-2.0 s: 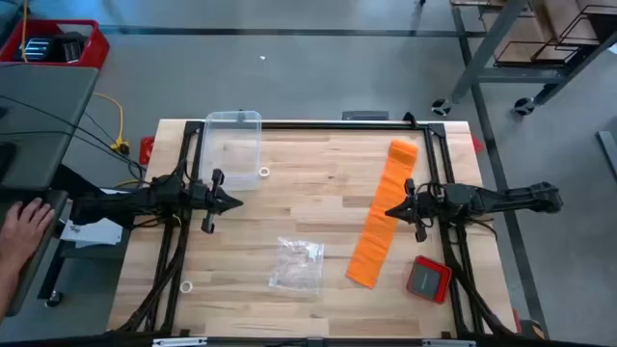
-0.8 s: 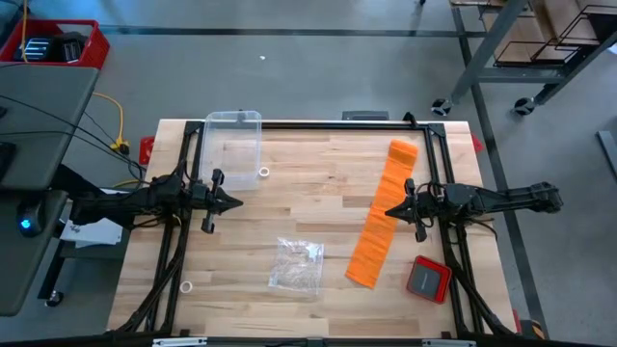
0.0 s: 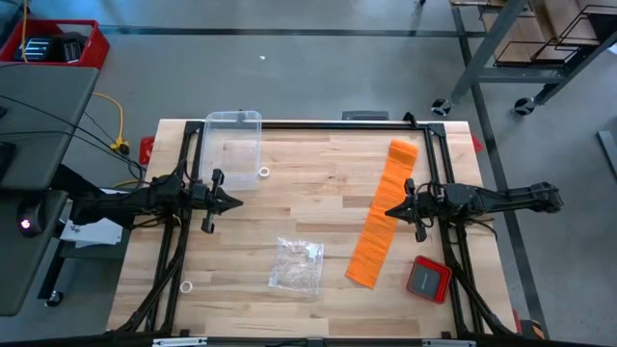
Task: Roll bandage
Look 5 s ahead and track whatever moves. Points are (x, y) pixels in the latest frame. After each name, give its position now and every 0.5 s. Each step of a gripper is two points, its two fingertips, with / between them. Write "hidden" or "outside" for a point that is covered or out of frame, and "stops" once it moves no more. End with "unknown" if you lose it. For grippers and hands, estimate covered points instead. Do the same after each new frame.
robot's left gripper: (243, 204)/(243, 204) (243, 204)/(243, 204) (243, 204)/(243, 204) (243, 204)/(243, 204) (243, 204)/(243, 204) (227, 159)/(227, 159) (242, 155)/(242, 155) (267, 152)/(267, 152) (268, 152)/(268, 152) (269, 152)/(269, 152) (269, 144)/(269, 144)
robot's right gripper: (385, 213)/(385, 213) (385, 213)/(385, 213) (407, 184)/(407, 184) (386, 146)/(386, 146) (366, 162)/(370, 162) (384, 144)/(393, 142) (399, 143)/(407, 140) (398, 146)/(406, 140) (398, 151)/(404, 146) (398, 148)/(398, 147) (398, 133)/(398, 133)

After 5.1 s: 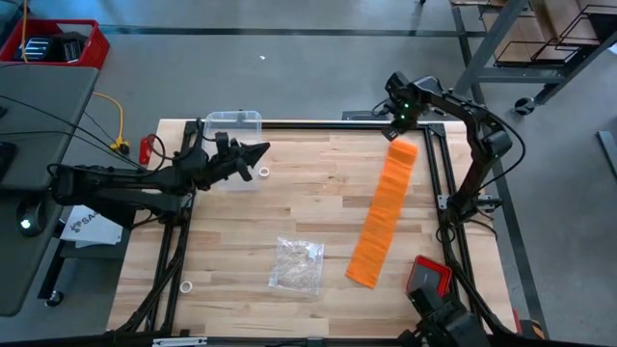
orange bandage: (383, 214) (383, 214) (382, 215) (381, 214) (372, 208) (351, 200) (353, 210) (355, 200) (358, 193) (361, 190) (363, 186)
robot's left gripper: (270, 144)/(270, 144) (271, 148)/(271, 148) (271, 149)/(271, 149) (272, 150)/(272, 150) (274, 147)/(275, 148) (282, 137)/(286, 141) (286, 154)/(290, 160) (333, 186)/(334, 190) (364, 223)/(364, 223) (362, 237)/(362, 237) (346, 244)/(346, 244)
robot's right gripper: (400, 135)/(401, 134) (397, 145)/(407, 139) (395, 148)/(404, 144) (394, 154)/(400, 149) (387, 134)/(388, 133) (334, 133)/(335, 132) (328, 155)/(329, 154) (349, 127)/(350, 126) (357, 119)/(358, 118) (360, 116)/(361, 115) (382, 112)/(384, 110)

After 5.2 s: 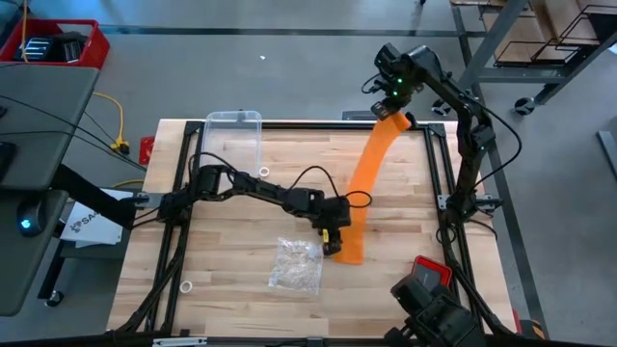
orange bandage: (364, 185) (354, 177) (339, 189) (327, 212) (325, 223) (325, 222) (322, 221) (317, 221) stops
robot's left gripper: (335, 241)/(335, 241) (311, 220)/(311, 220) (275, 220)/(275, 220) (250, 223)/(250, 223) (257, 227)/(257, 227) (253, 232)/(253, 232) (240, 226)/(240, 226) (239, 226)/(239, 226) (232, 226)/(232, 226) (223, 226)/(223, 226) (226, 224)/(226, 224)
robot's right gripper: (391, 115)/(392, 114) (390, 120)/(392, 119) (387, 151)/(388, 150) (385, 187)/(386, 187) (381, 200)/(382, 199) (386, 199)/(387, 198) (382, 207)/(383, 207) (378, 210)/(385, 207) (382, 204)/(391, 200) (394, 205)/(402, 201) (406, 200)/(407, 200)

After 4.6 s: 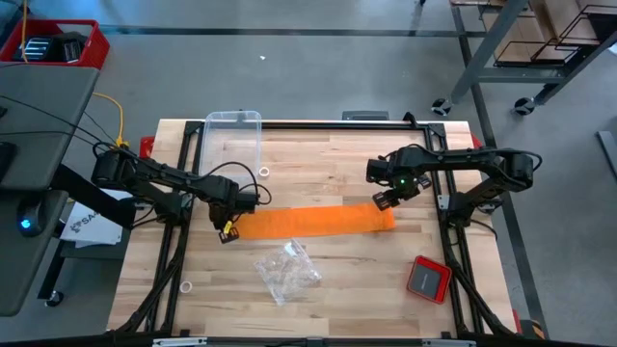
orange bandage: (314, 221) (314, 221) (311, 221) (308, 221) (305, 222) stops
robot's left gripper: (221, 225)/(221, 225) (227, 222)/(227, 222) (243, 222)/(243, 222) (234, 224)/(234, 224) (230, 225)/(230, 225) (222, 240)/(222, 240) (231, 240)/(231, 240) (240, 228)/(240, 228) (239, 230)/(239, 230) (233, 236)/(233, 236) (231, 235)/(231, 235)
robot's right gripper: (397, 204)/(405, 200) (407, 205)/(408, 205) (392, 216)/(392, 216) (378, 212)/(378, 212) (370, 218)/(370, 218) (366, 215)/(366, 215) (364, 213)/(364, 213) (360, 213)/(360, 213) (353, 215)/(353, 215) (358, 207)/(358, 207) (355, 205)/(355, 205)

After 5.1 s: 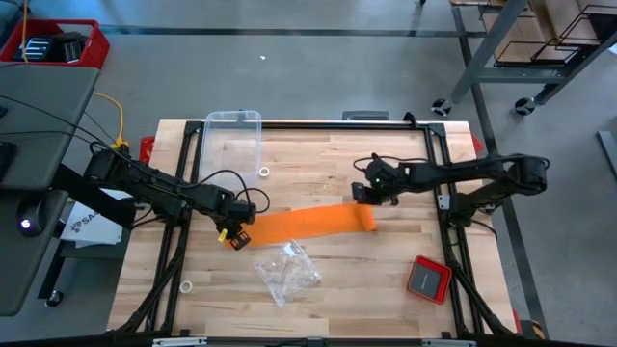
orange bandage: (301, 224) (301, 224) (295, 224) (289, 224) (286, 228) (285, 228) (283, 228) (281, 228) (279, 231) stops
robot's left gripper: (231, 235)/(231, 235) (231, 235)/(231, 235) (231, 235)/(231, 235) (232, 235)/(232, 235) (229, 245)/(229, 245) (229, 247)/(229, 247) (228, 248)/(228, 248) (228, 248)/(228, 248) (227, 251)/(227, 251) (223, 255)/(223, 255) (220, 256)/(220, 256)
robot's right gripper: (358, 203)/(358, 203) (378, 211)/(378, 211) (365, 218)/(365, 218) (341, 217)/(341, 217) (348, 206)/(348, 206) (356, 223)/(356, 223) (355, 226)/(355, 226) (343, 229)/(343, 229) (321, 224)/(321, 224) (353, 212)/(353, 212) (339, 217)/(339, 217)

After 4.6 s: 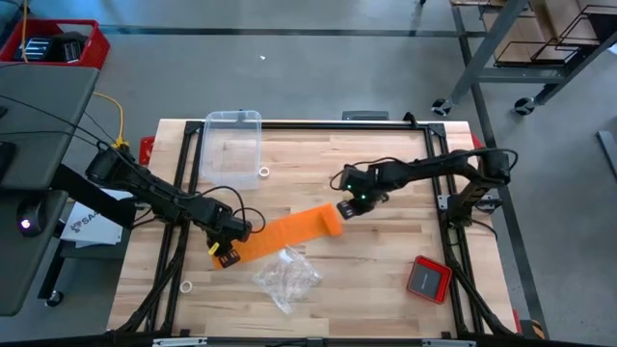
orange bandage: (278, 234) (277, 235) (277, 236) (277, 236) (277, 236) (277, 237) (272, 240) (268, 242) (262, 244) stops
robot's left gripper: (222, 256)/(222, 256) (220, 256)/(220, 256) (253, 234)/(253, 234) (283, 228)/(283, 228) (289, 233)/(289, 233) (284, 238)/(284, 238) (280, 241)/(280, 241) (277, 246)/(277, 246) (269, 238)/(269, 238) (275, 214)/(275, 214) (273, 197)/(273, 197)
robot's right gripper: (353, 215)/(353, 215) (340, 214)/(340, 214) (341, 213)/(341, 213) (341, 215)/(341, 215) (341, 214)/(341, 214) (335, 219)/(335, 219) (324, 231)/(324, 231) (311, 236)/(311, 236) (301, 219)/(301, 219) (299, 237)/(299, 237) (289, 237)/(289, 237)

